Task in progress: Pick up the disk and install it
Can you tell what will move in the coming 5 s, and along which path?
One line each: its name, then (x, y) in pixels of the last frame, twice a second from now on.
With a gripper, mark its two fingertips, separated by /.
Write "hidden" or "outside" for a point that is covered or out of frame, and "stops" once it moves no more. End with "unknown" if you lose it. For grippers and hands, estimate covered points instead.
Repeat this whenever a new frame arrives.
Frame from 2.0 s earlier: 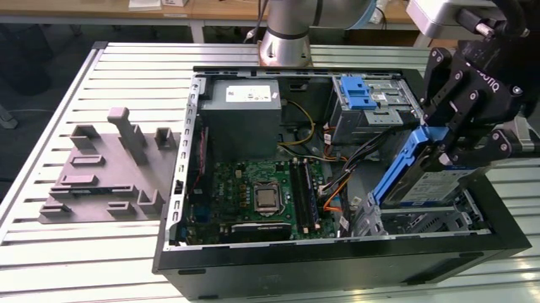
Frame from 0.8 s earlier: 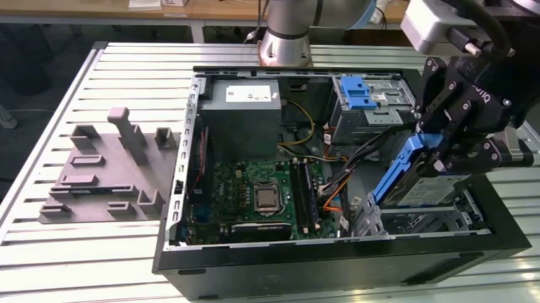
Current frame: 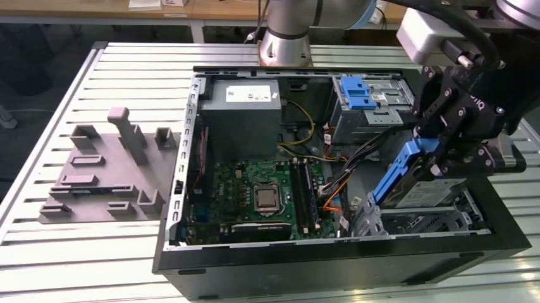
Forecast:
hard disk in blue caddy: (429, 180) (427, 182) (425, 185) (424, 187) (422, 190) (421, 192) (419, 194) (417, 196) (416, 198) (415, 200) (414, 202)
gripper: (411, 159)/(420, 179) (410, 162)/(418, 182) (408, 164)/(417, 184) (407, 167)/(415, 186) (405, 170)/(413, 189) (404, 172)/(411, 191) (402, 175)/(410, 194) (400, 177)/(408, 196) (399, 180)/(406, 199) stops

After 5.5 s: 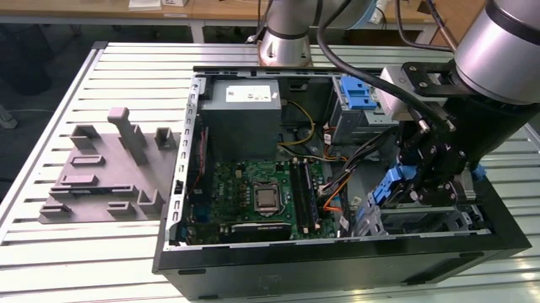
hard disk in blue caddy: (413, 204) (412, 204) (412, 204) (408, 209) (397, 220) stops
gripper: (396, 184)/(403, 203) (395, 185)/(402, 204) (395, 185)/(402, 204) (395, 185)/(402, 205) (394, 181)/(404, 209) (395, 186)/(402, 204) (397, 192)/(399, 198) stops

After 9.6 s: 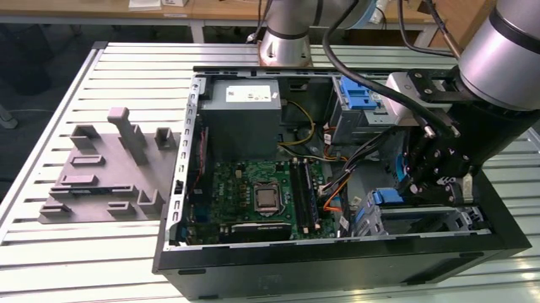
gripper: (404, 196)/(404, 196) (409, 194)/(409, 194) (410, 193)/(410, 193) (410, 192)/(410, 193) (410, 192)/(410, 193) (413, 192)/(414, 193) (416, 192)/(416, 192) (419, 189)/(419, 189) (422, 188)/(423, 188) (430, 186)/(431, 187) (437, 184)/(437, 185)

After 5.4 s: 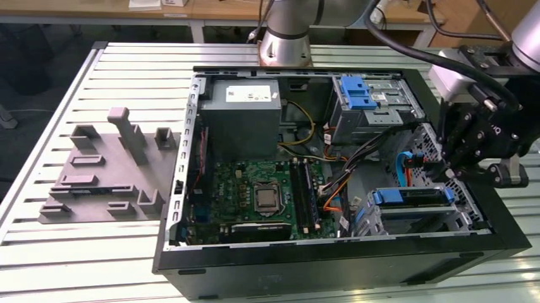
gripper: (437, 182)/(437, 182) (439, 178)/(439, 179) (438, 174)/(439, 174) (436, 166)/(436, 167) (435, 165)/(435, 165) (437, 166)/(437, 166) (436, 165)/(437, 167) (432, 161)/(436, 170) (428, 161)/(435, 173) (428, 163)/(435, 175) (430, 167)/(432, 171)

